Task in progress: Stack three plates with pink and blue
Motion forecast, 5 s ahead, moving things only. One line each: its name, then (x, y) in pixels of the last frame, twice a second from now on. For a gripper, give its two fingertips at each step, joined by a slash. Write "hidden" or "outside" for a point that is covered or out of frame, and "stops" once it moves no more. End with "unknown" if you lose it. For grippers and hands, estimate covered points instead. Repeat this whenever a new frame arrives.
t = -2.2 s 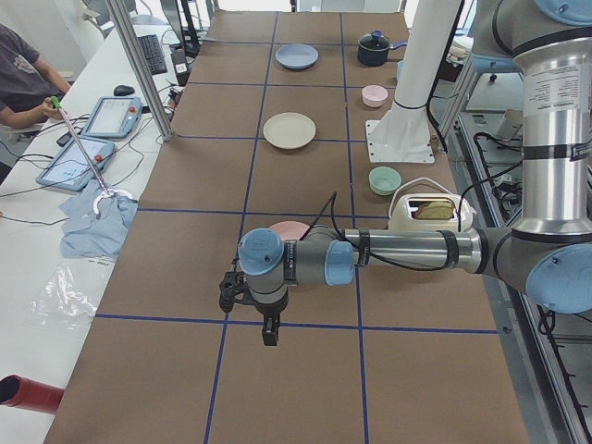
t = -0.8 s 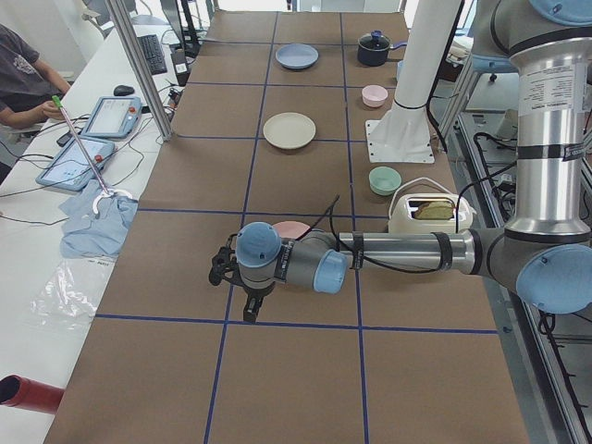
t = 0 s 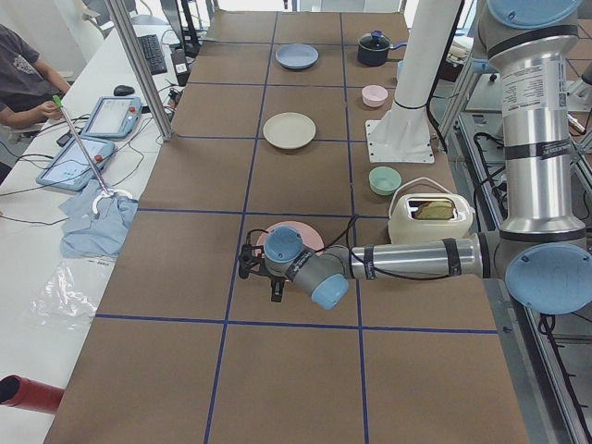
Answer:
pink plate: (290, 249) (290, 249) (290, 249) (293, 247) (291, 228) (276, 191) (267, 160) (274, 146) (280, 131) (285, 121) (287, 124)
robot's left gripper: (276, 293)/(279, 264) (284, 292)/(286, 266) (290, 286)/(292, 267) (292, 279)/(293, 277) (291, 264)/(291, 262) (275, 222)/(275, 221) (274, 166)/(274, 165) (295, 137)/(294, 136) (293, 137)/(292, 136) stops
robot's right gripper: (287, 11)/(287, 5) (287, 10)/(286, 4) (286, 10)/(286, 4) (286, 10)/(286, 4) (286, 10)/(286, 4) (284, 18)/(284, 12) (287, 35)/(286, 28) (292, 41)/(290, 35) (294, 44)/(292, 38) (296, 46)/(295, 41) (298, 48)/(296, 43)

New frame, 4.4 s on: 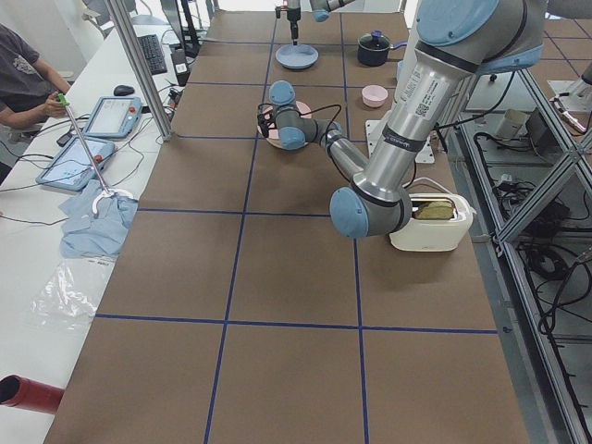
blue plate: (297, 56) (297, 56) (297, 56) (297, 57) (293, 59) (282, 61) (275, 70) (281, 95) (286, 120) (288, 124) (289, 127)
robot's left gripper: (291, 139)/(291, 138) (290, 141)/(290, 141) (292, 143)/(292, 143) (295, 143)/(293, 135) (295, 143)/(290, 123) (280, 158)/(278, 136) (268, 189)/(272, 167) (262, 211)/(269, 189) (261, 213)/(269, 191) (261, 213)/(269, 191) (259, 218)/(267, 196)
robot's right gripper: (296, 46)/(294, 40) (297, 47)/(296, 42) (298, 48)/(297, 45) (297, 48)/(297, 48) (294, 45)/(294, 45) (283, 43)/(283, 43) (277, 61)/(277, 61) (284, 90)/(284, 90) (292, 107)/(293, 107) (293, 109)/(294, 108) (282, 94)/(287, 90)

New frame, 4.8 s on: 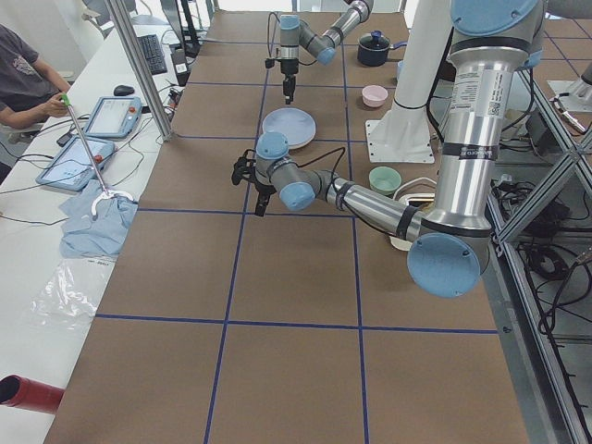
robot's left gripper: (261, 214)/(268, 192) (251, 234)/(262, 212) (234, 268)/(251, 245) (234, 316)/(251, 288) (231, 336)/(244, 305) (233, 343)/(244, 311) (246, 336)/(254, 304) (263, 322)/(271, 290) (267, 327)/(276, 295) stops
robot's right gripper: (289, 105)/(292, 103) (273, 77)/(279, 72) (273, 49)/(273, 42) (283, 30)/(280, 22) (284, 19)/(282, 11) (287, 18)/(285, 11) (288, 18)/(287, 11) (289, 18)/(287, 11) (288, 16)/(287, 9) (288, 9)/(288, 2) (292, 3)/outside

